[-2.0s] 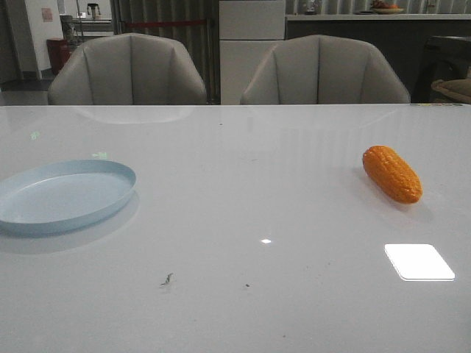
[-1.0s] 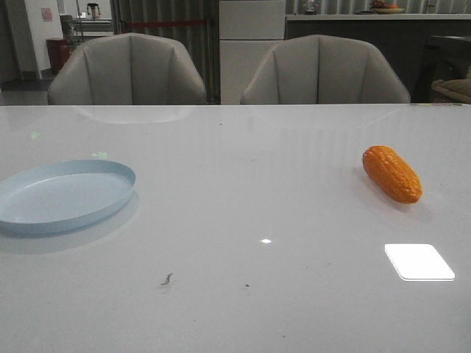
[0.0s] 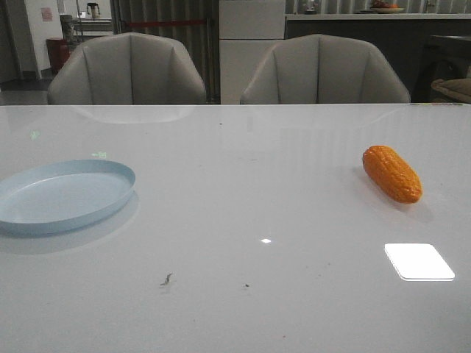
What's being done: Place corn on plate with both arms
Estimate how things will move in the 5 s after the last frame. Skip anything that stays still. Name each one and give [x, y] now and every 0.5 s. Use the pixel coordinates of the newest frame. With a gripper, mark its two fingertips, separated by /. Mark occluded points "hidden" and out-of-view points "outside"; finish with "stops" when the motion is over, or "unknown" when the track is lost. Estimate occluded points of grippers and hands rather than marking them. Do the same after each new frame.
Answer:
robot's left gripper: outside outside outside outside outside outside outside outside outside outside/[1, 192] [1, 205]/[13, 202]

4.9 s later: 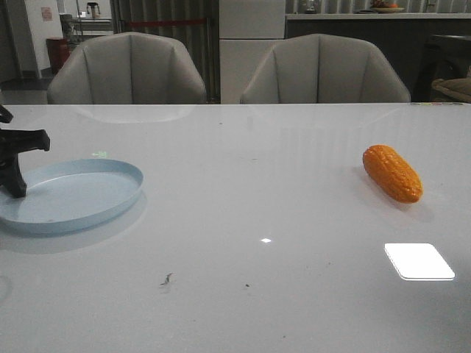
light blue plate: [68, 196] [74, 186] [155, 177] [213, 205] [227, 228] stops
robot's left gripper: outside/[17, 200] outside/[9, 188] [63, 163]/[73, 160] [156, 183]/[165, 180] [148, 217]/[173, 211] [132, 176]/[167, 175] [74, 27]/[112, 31] outside outside stops
robot's right gripper: outside outside outside outside outside outside outside outside outside [396, 85]/[441, 92] [379, 137]/[418, 141]

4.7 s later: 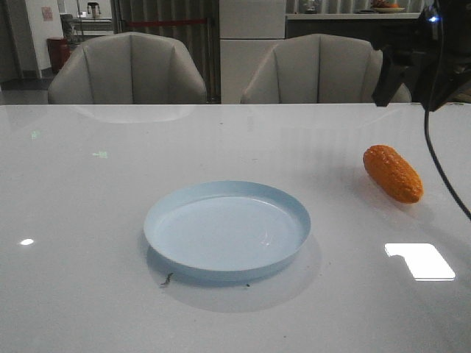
orange corn cob: [392, 174] [392, 174] [397, 174] [341, 146] [285, 118] [244, 135] [242, 176] [244, 208] [246, 218] stops
robot's right gripper: [382, 102]/[422, 107] [378, 160]/[417, 163] [381, 179]/[412, 181] [370, 150]/[400, 150] [276, 118]/[301, 116] [220, 139]/[247, 134] [227, 203]/[255, 196] [224, 215]/[256, 207] [216, 186]/[249, 180] [217, 19]/[255, 24] outside

